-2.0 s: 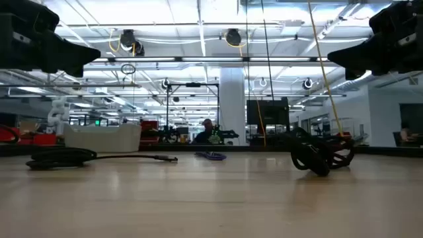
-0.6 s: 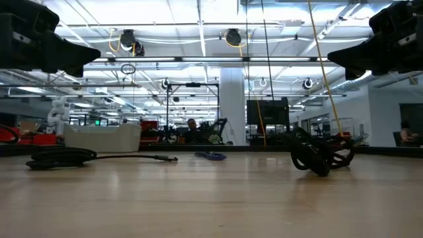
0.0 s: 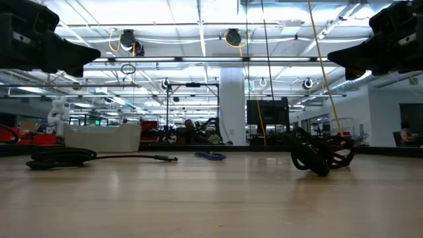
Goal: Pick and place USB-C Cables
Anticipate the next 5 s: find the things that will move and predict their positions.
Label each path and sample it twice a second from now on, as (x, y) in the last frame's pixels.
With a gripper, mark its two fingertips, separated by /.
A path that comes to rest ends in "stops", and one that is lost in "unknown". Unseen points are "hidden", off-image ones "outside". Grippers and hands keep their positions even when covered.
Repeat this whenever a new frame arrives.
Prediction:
bundled black cable: (320, 151) (320, 151) (320, 151) (320, 151) (320, 151) (320, 151) (319, 151) (301, 147) (277, 110) (251, 62) (249, 59)
robot's left gripper: (100, 55)/(99, 54) (100, 55)/(99, 54) (100, 55)/(99, 54) (100, 55)/(99, 54) (100, 55)/(99, 54) (100, 55)/(99, 54) (100, 55)/(99, 54) (100, 50)/(99, 50) (107, 44)/(106, 43) (136, 32)/(134, 28) (183, 25)/(185, 17)
robot's right gripper: (331, 62)/(331, 62) (330, 40)/(330, 40) (318, 31)/(318, 31) (323, 54)/(323, 54) (335, 86)/(325, 94) (337, 112)/(323, 120) (338, 132)/(326, 135) (326, 130)/(324, 131) (302, 96)/(300, 97) (274, 59)/(274, 59) (271, 53)/(272, 53)

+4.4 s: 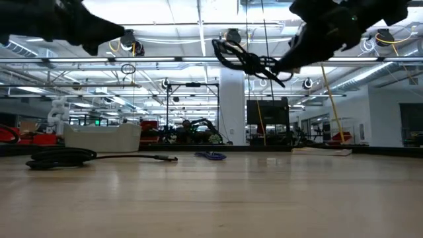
bundled black cable: (251, 62) (249, 59) (248, 56) (246, 54) (246, 54) (246, 53) (246, 54) (245, 56) (219, 52) (170, 55) (127, 77)
robot's left gripper: (127, 34)/(126, 32) (174, 27)/(175, 19) (218, 28)/(224, 22) (225, 42)/(233, 36) (220, 47)/(228, 41) (225, 51)/(231, 45) (226, 48)/(229, 46) (227, 48)/(228, 47) (212, 45)/(213, 45) (157, 39)/(158, 39) (116, 61)/(117, 62)
robot's right gripper: (277, 64)/(277, 65) (271, 54)/(272, 53) (271, 54)/(271, 53) (271, 54)/(271, 54) (271, 54)/(271, 54) (271, 54)/(271, 53) (270, 53)/(271, 52) (267, 44)/(270, 42) (277, 19)/(278, 19) (288, 24)/(288, 23) (284, 38)/(286, 34)

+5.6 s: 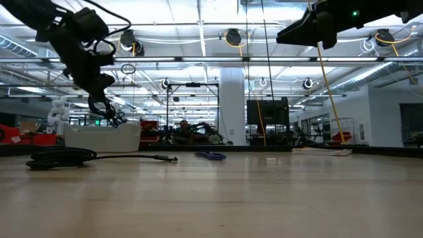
bundled black cable: (108, 115) (109, 126) hidden hidden hidden hidden hidden hidden hidden hidden hidden
robot's left gripper: (104, 100)/(105, 101) (108, 112)/(109, 113) (106, 119)/(110, 121) (122, 107)/(127, 108) (125, 96)/(125, 93) (91, 112)/(88, 102) (74, 151)/(71, 153) (82, 150)/(78, 151) (82, 151)/(77, 150) (81, 162)/(75, 165) (81, 162)/(77, 164)

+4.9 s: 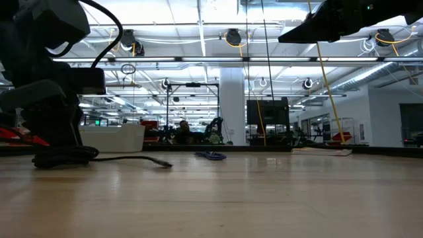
coiled black USB cable: (73, 157) (76, 156) (95, 122) (114, 89) (109, 85) (108, 85) (114, 102) (116, 116) (118, 126) (120, 132) (121, 134)
robot's left gripper: (81, 162)/(76, 164) (90, 159)/(88, 159) (121, 130)/(120, 130) (127, 80)/(126, 81) (121, 74)/(119, 75) (120, 75)/(119, 76) (129, 96)/(127, 97) (133, 112)/(131, 113) (134, 123)/(132, 124) (141, 121)/(135, 125) (139, 122)/(132, 126)
robot's right gripper: (287, 36)/(285, 37) (287, 36)/(285, 37) (287, 37)/(285, 38) (288, 40)/(286, 40) (286, 44)/(285, 42) stops

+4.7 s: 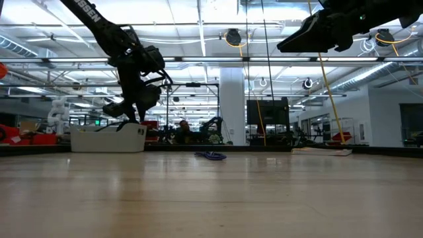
robot's left gripper: (143, 120)/(136, 124) (139, 121)/(130, 127) (142, 100)/(138, 109) (146, 102)/(151, 108) (181, 82)/(188, 84) (187, 75)/(193, 74) (175, 82)/(179, 82) (177, 81)/(181, 81) (177, 80)/(182, 80) (180, 78)/(184, 78) (188, 70)/(193, 70)
robot's right gripper: (285, 46)/(284, 44) (285, 46)/(284, 44) (285, 46)/(284, 44) (285, 46)/(284, 44) (279, 57)/(280, 59) (243, 86)/(248, 90) (217, 123)/(226, 124) (217, 141)/(228, 140) (222, 148)/(225, 146) (224, 129)/(227, 129) (218, 144)/(225, 142)

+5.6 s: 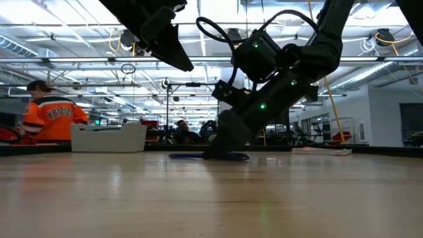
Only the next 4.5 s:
bundled purple cable: (210, 157) (223, 147) (230, 117) (231, 104) (231, 102) (231, 102) (230, 102) (229, 102) (199, 93) (158, 80)
robot's left gripper: (189, 70)/(193, 70) (188, 70)/(193, 70) (190, 70)/(194, 68) (212, 71)/(219, 70) (218, 103)/(223, 104) (218, 105)/(220, 106) (218, 106)/(219, 107) (218, 106)/(219, 106) (204, 106)/(205, 106) (155, 80)/(155, 81)
robot's right gripper: (223, 147)/(224, 146) (232, 134)/(233, 133) (239, 110)/(239, 110) (238, 96)/(238, 96) (238, 96)/(238, 96) (238, 96)/(238, 96) (238, 96)/(238, 95) (237, 94)/(237, 94) (257, 64)/(257, 66) (285, 54)/(282, 56)

